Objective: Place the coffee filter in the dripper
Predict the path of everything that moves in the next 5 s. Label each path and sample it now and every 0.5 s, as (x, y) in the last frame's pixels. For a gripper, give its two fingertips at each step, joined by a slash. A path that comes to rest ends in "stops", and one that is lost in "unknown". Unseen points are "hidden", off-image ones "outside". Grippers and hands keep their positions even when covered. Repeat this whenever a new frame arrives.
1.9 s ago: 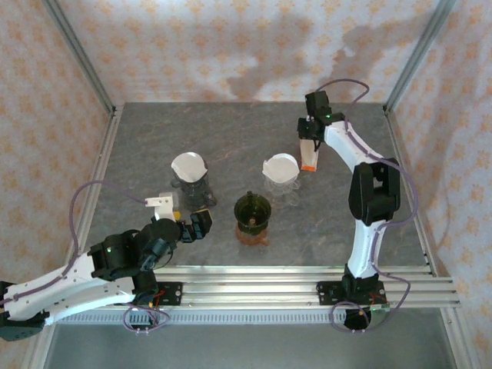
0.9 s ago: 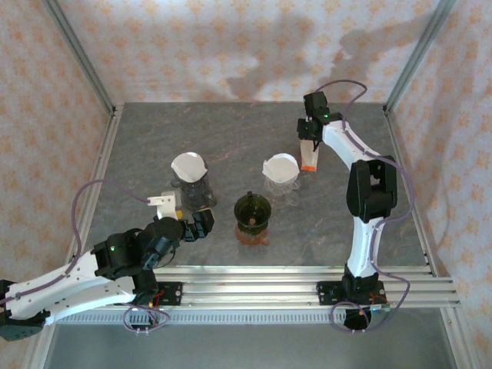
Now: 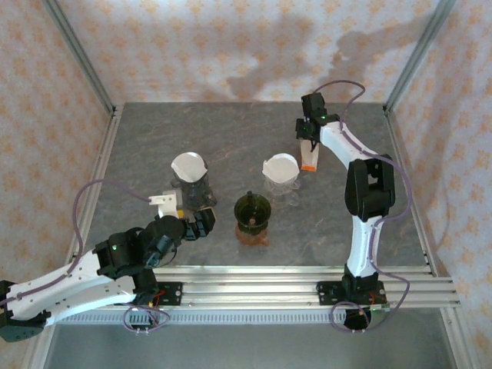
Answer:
white paper coffee filter: hidden (305, 141) (315, 136) (315, 144) (287, 187) (268, 213) (260, 211) (252, 209) (255, 207) stops
robot's left gripper: (184, 212)/(210, 210) (184, 213)/(211, 211) (184, 213)/(211, 211) (184, 213)/(210, 212) (184, 213)/(208, 212) (187, 213)/(211, 213) (196, 215)/(220, 216) (200, 216)/(223, 218) (204, 216)/(228, 218) stops
robot's right gripper: (305, 131)/(308, 131) (308, 129)/(308, 129) (320, 120)/(320, 120) (329, 122)/(330, 122) (289, 179)/(289, 179) (271, 190)/(271, 190) (260, 184)/(260, 184) (241, 188)/(254, 185) (255, 181)/(271, 179) (269, 197)/(282, 198) (265, 204)/(275, 205)

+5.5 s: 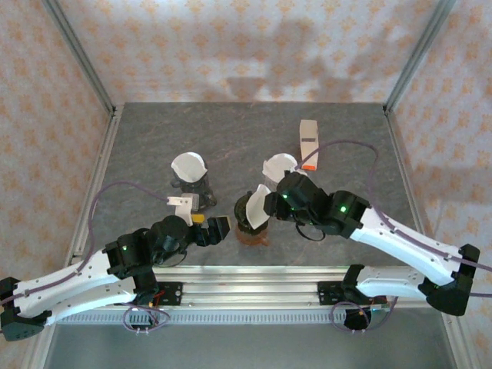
robot's left gripper: (204, 216)/(228, 218) (204, 216)/(227, 218) (204, 216)/(227, 218) (205, 216)/(228, 218) (216, 212)/(238, 213) (220, 210)/(239, 210) (223, 211)/(240, 212) stops
robot's right gripper: (268, 202)/(280, 204) (268, 208)/(278, 210) (267, 204)/(267, 204) (267, 208)/(267, 208) (264, 210)/(264, 210) (264, 209)/(264, 209) (262, 206)/(275, 203) (267, 211)/(277, 208) (260, 209)/(278, 205) (256, 207)/(274, 204) (256, 209)/(274, 205)

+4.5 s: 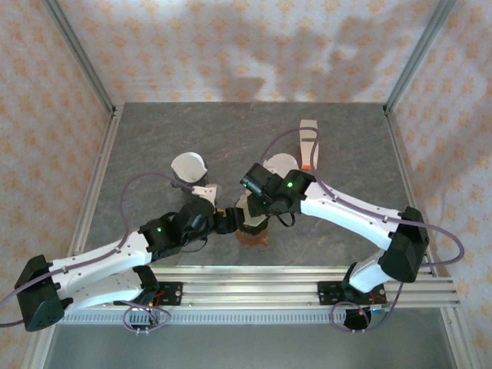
robot's right gripper: (256, 207)/(274, 203) (256, 209)/(274, 205) (255, 210)/(273, 206) (255, 212)/(272, 208) (254, 212)/(271, 208) (254, 212)/(271, 208) (256, 203)/(274, 200) (266, 212)/(282, 210) stops

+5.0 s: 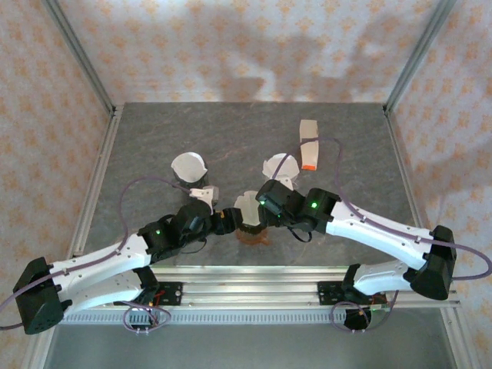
robot's right gripper: (265, 212)/(282, 210) (264, 216)/(280, 213) (265, 208)/(282, 207) (268, 207)/(275, 207) (268, 207)/(271, 206) (264, 198)/(274, 196) (268, 200)/(270, 200) (269, 201)/(269, 201) (269, 201)/(269, 201) (269, 201)/(269, 201) (263, 203)/(276, 198)

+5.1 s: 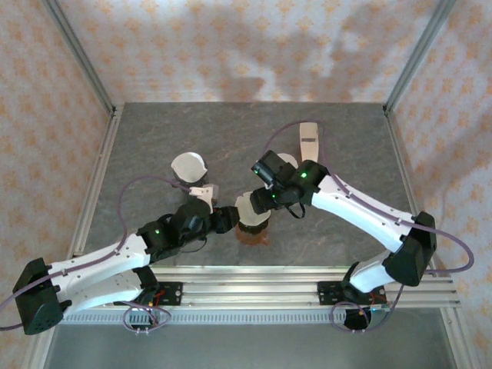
robot's right gripper: (259, 204)/(278, 197) (254, 211)/(273, 204) (254, 214)/(273, 206) (255, 212)/(274, 204) (256, 213)/(274, 206) (256, 214)/(274, 207) (257, 206)/(276, 200) (256, 199)/(275, 193) (260, 190)/(281, 186) (266, 197)/(287, 193) (268, 197)/(289, 194)

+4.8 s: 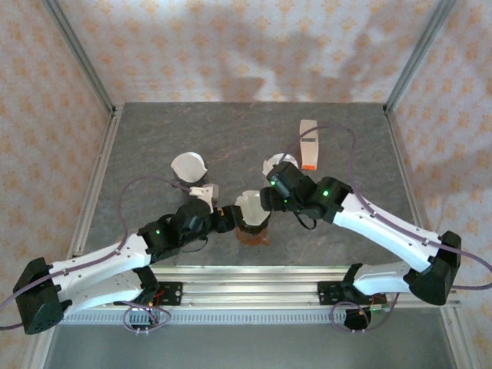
robot's left gripper: (227, 211)/(241, 210) (227, 211)/(241, 209) (227, 210)/(239, 209) (228, 212)/(237, 211) (227, 212)/(238, 211) (227, 212)/(238, 211) (227, 212)/(238, 211) (226, 212)/(239, 211) (226, 204)/(243, 202) (171, 182)/(197, 177) (136, 191)/(153, 178)
robot's right gripper: (267, 196)/(288, 193) (268, 197)/(288, 194) (270, 208)/(286, 205) (270, 208)/(285, 206) (262, 208)/(281, 204) (262, 216)/(278, 212) (264, 212)/(283, 208) (269, 204)/(289, 201) (271, 200)/(292, 198) (281, 194)/(311, 194) (284, 198)/(313, 197)

